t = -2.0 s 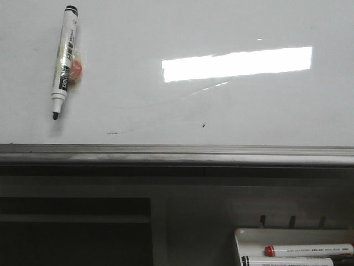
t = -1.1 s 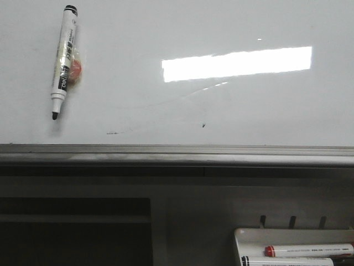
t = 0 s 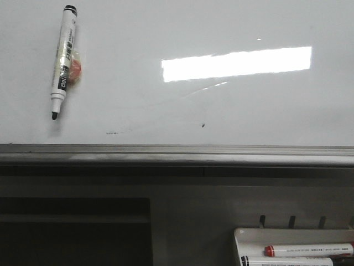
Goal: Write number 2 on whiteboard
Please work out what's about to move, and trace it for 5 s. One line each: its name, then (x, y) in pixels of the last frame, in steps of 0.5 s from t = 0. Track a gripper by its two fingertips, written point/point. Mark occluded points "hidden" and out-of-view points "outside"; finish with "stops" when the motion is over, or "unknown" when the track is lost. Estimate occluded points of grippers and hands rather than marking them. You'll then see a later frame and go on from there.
black whiteboard marker with taped red magnet: (65, 61) (65, 61) (65, 61) (65, 61) (71, 55) (96, 30) (119, 30) (141, 46) (134, 54) (140, 13) (171, 0)
left gripper: outside outside (17, 45)/(0, 19) (60, 73)/(40, 47) (71, 90)/(59, 62) (81, 78)/(67, 53) (91, 84)/(77, 57) (101, 102)/(90, 71) (95, 106)/(86, 74) outside outside
right gripper: outside outside outside outside outside outside outside (149, 16)/(185, 20) (140, 29)/(163, 34) outside outside

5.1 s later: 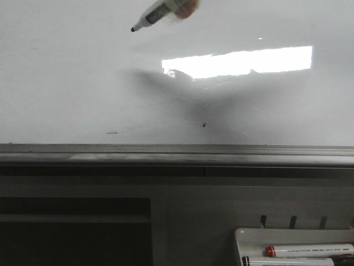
black whiteboard marker with taped red magnet: (179, 0) (183, 13) (209, 0) (226, 26) (244, 51) (238, 65) (144, 33) (100, 12) (93, 6) (73, 25) (56, 66)
left gripper: outside outside outside outside outside outside (53, 33)/(32, 8) (76, 78)/(59, 38) (75, 66)/(54, 36) (72, 73)/(52, 37) (69, 100)/(53, 49)
right gripper: outside (188, 2)/(200, 4) outside outside outside (250, 52)/(262, 56) (153, 15)/(169, 20) (113, 0)/(131, 0) outside outside outside

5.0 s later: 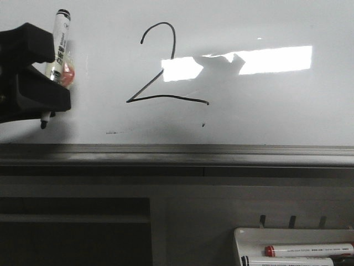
black whiteboard marker with taped red magnet: (56, 66) (60, 76) (62, 70) (67, 74) (69, 78) (66, 79) stops
left gripper: (69, 100)/(53, 49) (72, 108)/(64, 64) (77, 93)/(63, 52) (77, 91)/(57, 54) (77, 88)/(49, 54) (74, 78)/(38, 49) outside outside outside outside outside

